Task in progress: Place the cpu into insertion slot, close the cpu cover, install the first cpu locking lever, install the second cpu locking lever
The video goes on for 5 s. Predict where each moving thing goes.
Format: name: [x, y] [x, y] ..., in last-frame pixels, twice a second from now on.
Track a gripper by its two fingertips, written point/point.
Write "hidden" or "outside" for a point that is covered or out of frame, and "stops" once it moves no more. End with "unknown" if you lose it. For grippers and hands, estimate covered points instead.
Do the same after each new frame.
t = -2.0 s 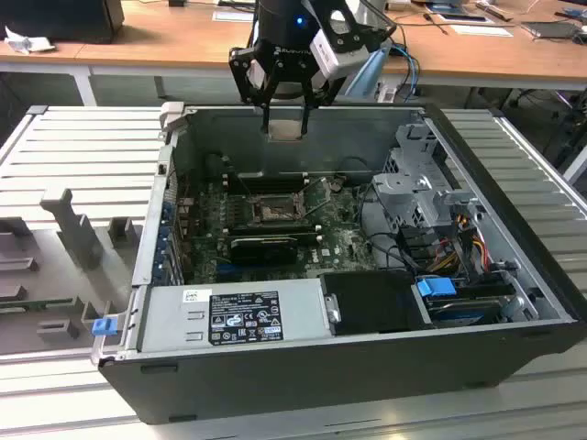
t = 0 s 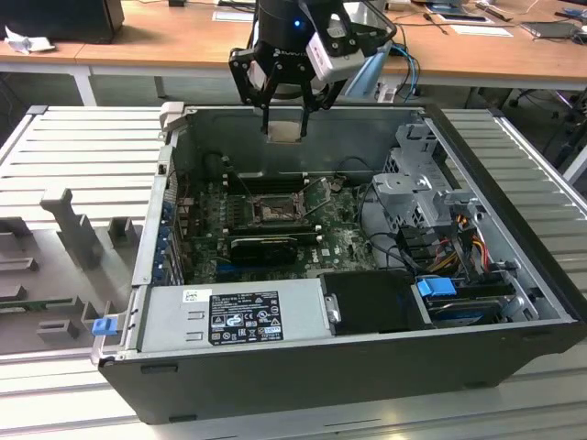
gripper: [300, 134]/[268, 132] [301, 135]/[269, 131] [302, 136]/[270, 131] [302, 136]/[271, 130] [303, 137]/[272, 130] [303, 138]/[273, 130] [303, 138]/[273, 130] [304, 139]/[274, 130] [304, 140]/[276, 130] [304, 143]/[278, 131] [305, 145]/[280, 132]

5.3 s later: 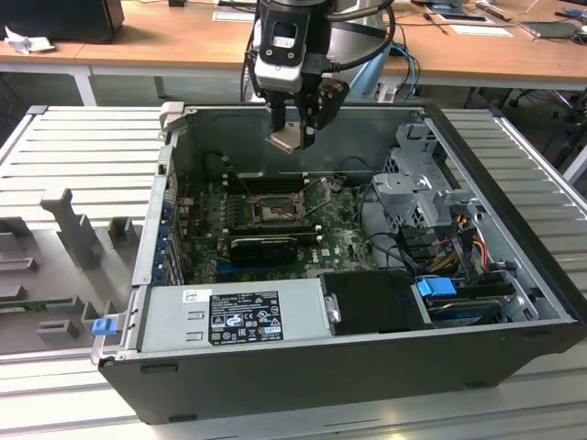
silver square CPU chip: [289, 137] [289, 138] [289, 139] [290, 141] [290, 142] [290, 143] [290, 144] [290, 147] [289, 151] [288, 156] [288, 160]
gripper: [305, 147]/[281, 133] [304, 148]/[282, 133] [304, 149]/[283, 134] [304, 151]/[284, 135] [304, 154]/[286, 137] [303, 155]/[287, 137] [302, 157]/[289, 138] [302, 158]/[291, 139] [301, 159]/[292, 140] [300, 163]/[293, 143] [297, 172]/[292, 152]

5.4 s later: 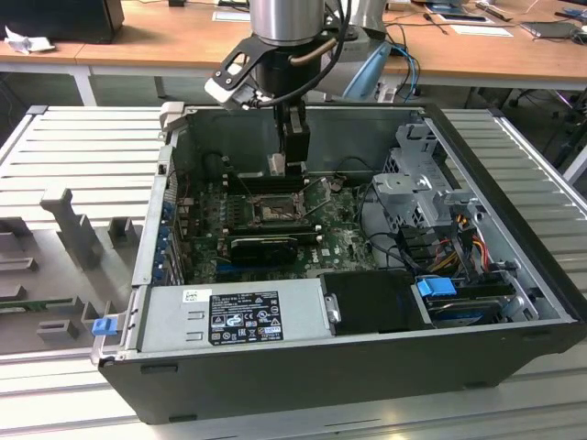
silver square CPU chip: [287, 164] [285, 170] [284, 175] [284, 176] [284, 178] [283, 182] [282, 188] [281, 193] [280, 197] [279, 200] [278, 203]
gripper: [293, 176]/[288, 156] [291, 182]/[286, 162] [290, 187]/[285, 167] [289, 188]/[285, 169] [288, 188]/[284, 169] [288, 193]/[284, 174] [287, 199]/[283, 180] [286, 204]/[282, 186] [284, 210]/[281, 191] stops

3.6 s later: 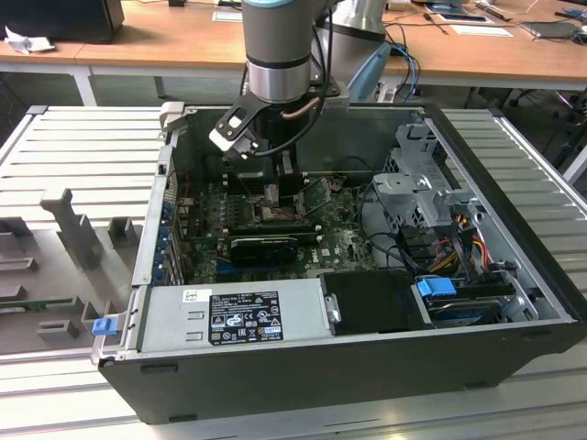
silver square CPU chip: [281, 194] [280, 197] [279, 201] [278, 204] stops
gripper: [285, 205]/[282, 187] [283, 211]/[280, 192] [281, 211]/[278, 193] [280, 213]/[278, 195] [280, 215]/[278, 197] stops

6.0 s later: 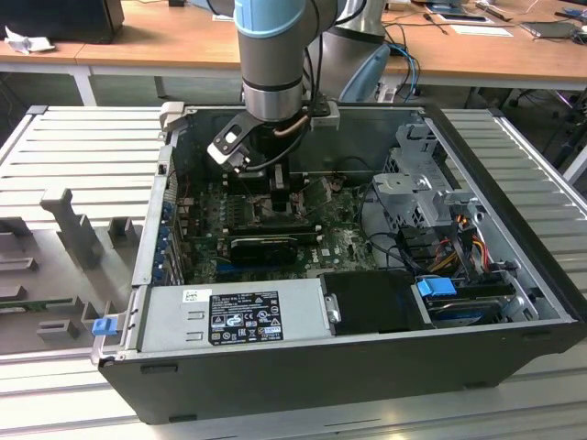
gripper: [280, 213]/[278, 199] [279, 206]/[279, 205] [279, 205]/[279, 205] [279, 205]/[279, 204] [281, 204]/[280, 204] [284, 203]/[284, 203] [286, 197]/[286, 197] [288, 194]/[288, 194] [291, 189]/[291, 189] [298, 187]/[298, 187] [303, 187]/[303, 186]

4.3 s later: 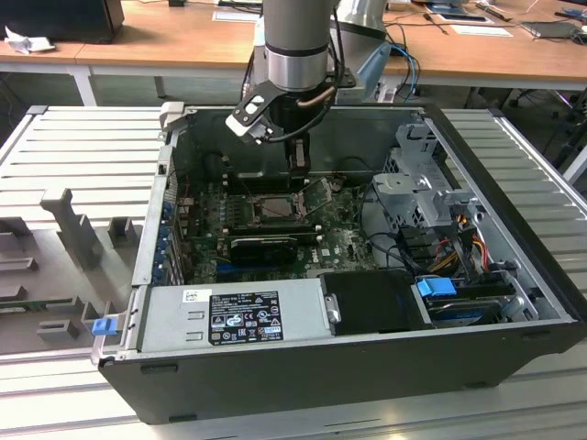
gripper: [295, 188]/[295, 188] [301, 187]/[301, 186] [307, 187]/[307, 186] [314, 186]/[314, 186] [320, 186]/[319, 186] [324, 186]/[324, 186] [328, 186]/[328, 186] [330, 186]/[330, 186] [334, 187]/[334, 186] [342, 187]/[342, 187] [341, 192]/[341, 192]

